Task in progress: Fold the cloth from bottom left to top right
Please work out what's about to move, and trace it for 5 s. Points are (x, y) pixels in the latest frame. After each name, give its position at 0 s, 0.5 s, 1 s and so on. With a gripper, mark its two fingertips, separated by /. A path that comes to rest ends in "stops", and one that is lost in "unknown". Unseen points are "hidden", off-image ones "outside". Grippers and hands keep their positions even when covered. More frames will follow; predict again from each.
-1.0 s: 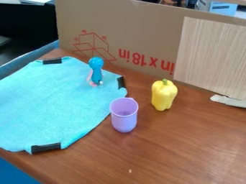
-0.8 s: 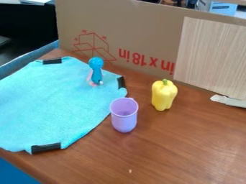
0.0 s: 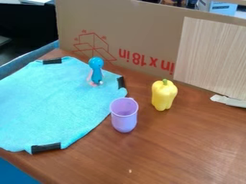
turquoise cloth: (50, 103) (50, 103) (47, 103) (47, 103) (47, 103) (50, 101) (58, 101) (65, 99) (73, 99) (85, 97) (93, 95)
black robot gripper: outside outside outside outside outside outside (23, 60)/(28, 58) (55, 59)/(60, 57) (85, 59)/(90, 57) (110, 66)/(115, 64) (120, 74)/(131, 71)

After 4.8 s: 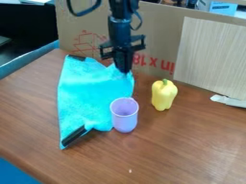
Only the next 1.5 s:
black robot gripper: (123, 73)/(128, 71) (115, 76)/(134, 71) (74, 53)/(102, 49) (17, 49)/(48, 44)

